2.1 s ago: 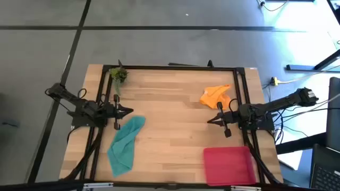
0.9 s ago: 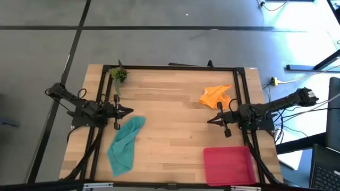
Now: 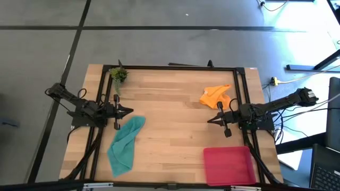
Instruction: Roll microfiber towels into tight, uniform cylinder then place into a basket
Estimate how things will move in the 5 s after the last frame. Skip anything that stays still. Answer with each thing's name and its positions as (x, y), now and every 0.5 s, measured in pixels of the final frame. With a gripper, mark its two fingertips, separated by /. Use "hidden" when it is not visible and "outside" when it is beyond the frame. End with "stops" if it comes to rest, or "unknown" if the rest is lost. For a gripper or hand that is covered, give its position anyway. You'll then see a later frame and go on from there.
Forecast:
robot's left gripper: (134, 110)/(134, 111) (134, 110)/(134, 111) (134, 110)/(134, 111) (133, 112)/(133, 112) (131, 108)/(131, 108) (132, 108)/(132, 108) (136, 127)/(136, 127) (121, 145)/(121, 145) (117, 144)/(118, 145) (116, 141)/(118, 143) (115, 143)/(117, 145)
robot's right gripper: (207, 122)/(207, 122) (207, 122)/(207, 122) (207, 119)/(207, 119) (207, 118)/(207, 118) (206, 115)/(206, 115) (207, 115)/(207, 115) (207, 118)/(207, 118) stops

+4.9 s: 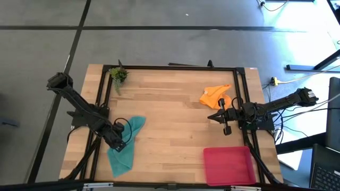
robot's left gripper: (115, 143)/(118, 145) (115, 142)/(117, 144) (117, 146)/(119, 148) (116, 149)/(117, 150) (118, 149)/(118, 149) (123, 149)/(123, 149) (121, 146)/(121, 146) stops
robot's right gripper: (208, 118)/(208, 118) (208, 118)/(208, 118) (208, 118)/(208, 118) (208, 118)/(208, 118) (208, 118)/(208, 118) (206, 115)/(206, 115) (187, 121)/(187, 121) (169, 126)/(169, 126) (163, 129)/(162, 127) (153, 140)/(151, 136) (142, 135)/(141, 131)

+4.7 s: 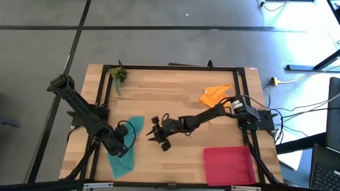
teal microfiber towel: (124, 146) (124, 146) (124, 146) (124, 146) (124, 146) (124, 146) (124, 146) (123, 146) (123, 146) (124, 145) (132, 131)
robot's left gripper: (122, 145)/(122, 145) (122, 145)/(122, 145) (122, 145)/(122, 145) (123, 144)/(123, 144) (124, 144)/(124, 144) (125, 144)/(125, 144) (126, 142)/(126, 142) (126, 142)/(126, 142) (127, 142)/(127, 142) (127, 141)/(127, 141) (128, 130)/(128, 130)
robot's right gripper: (148, 139)/(146, 135) (141, 136)/(139, 132) (141, 132)/(140, 129) (141, 132)/(139, 128) (141, 134)/(139, 130) (140, 131)/(138, 128) (141, 133)/(139, 129) (140, 132)/(139, 128) (140, 130)/(138, 126) (140, 125)/(140, 125) (147, 116)/(147, 116)

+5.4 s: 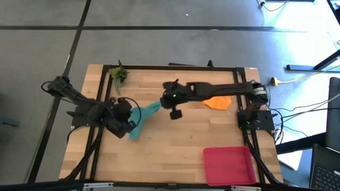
teal microfiber towel: (140, 118) (157, 102) (159, 83) (162, 97) (165, 109) stops
robot's left gripper: (132, 112)/(132, 112) (136, 90)/(136, 90) (138, 74)/(138, 74) (141, 97)/(141, 97) (143, 125)/(143, 125) (149, 128)/(149, 128) (147, 124)/(149, 125) (150, 129)/(151, 130) (152, 130)/(154, 131) stops
robot's right gripper: (162, 103)/(162, 103) (177, 90)/(177, 90) (178, 71)/(178, 71) (182, 97)/(182, 97) (187, 121)/(187, 121) stops

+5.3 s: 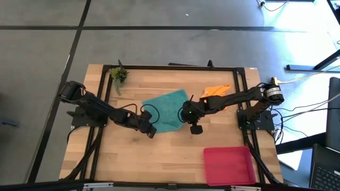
robot's left gripper: (155, 128)/(155, 128) (154, 123)/(154, 123) (149, 117)/(149, 117) (146, 109)/(146, 109) (145, 104)/(145, 104) (145, 103)/(145, 103) (145, 102)/(145, 102) (144, 102)/(145, 103) (147, 95)/(149, 97) (148, 105)/(150, 107) (150, 118)/(152, 120)
robot's right gripper: (185, 122)/(185, 122) (184, 117)/(183, 117) (180, 106)/(180, 106) (180, 98)/(180, 98) (180, 95)/(180, 95) (180, 95)/(180, 93) (179, 98)/(179, 94) (178, 103)/(177, 99) (180, 106)/(180, 102) (182, 111)/(183, 107) (182, 107)/(183, 103)

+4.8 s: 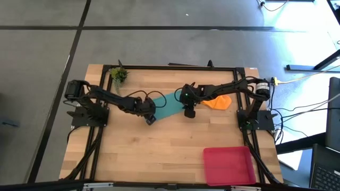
teal microfiber towel: (167, 106) (165, 112) (165, 114) (164, 115) stops
robot's left gripper: (149, 111)/(151, 113) (154, 126)/(155, 128) (154, 120)/(155, 122) (151, 122)/(152, 124) (153, 131)/(154, 133) (156, 131)/(157, 134) (153, 131)/(154, 134) (152, 135)/(153, 138) stops
robot's right gripper: (183, 108)/(184, 104) (180, 102)/(181, 98) (179, 109)/(179, 105) (179, 111)/(179, 107) (176, 111)/(176, 107) (175, 106)/(175, 102) (177, 129)/(175, 125) (177, 141)/(174, 137) (174, 141)/(172, 137) (174, 141)/(171, 137) (172, 143)/(167, 138)

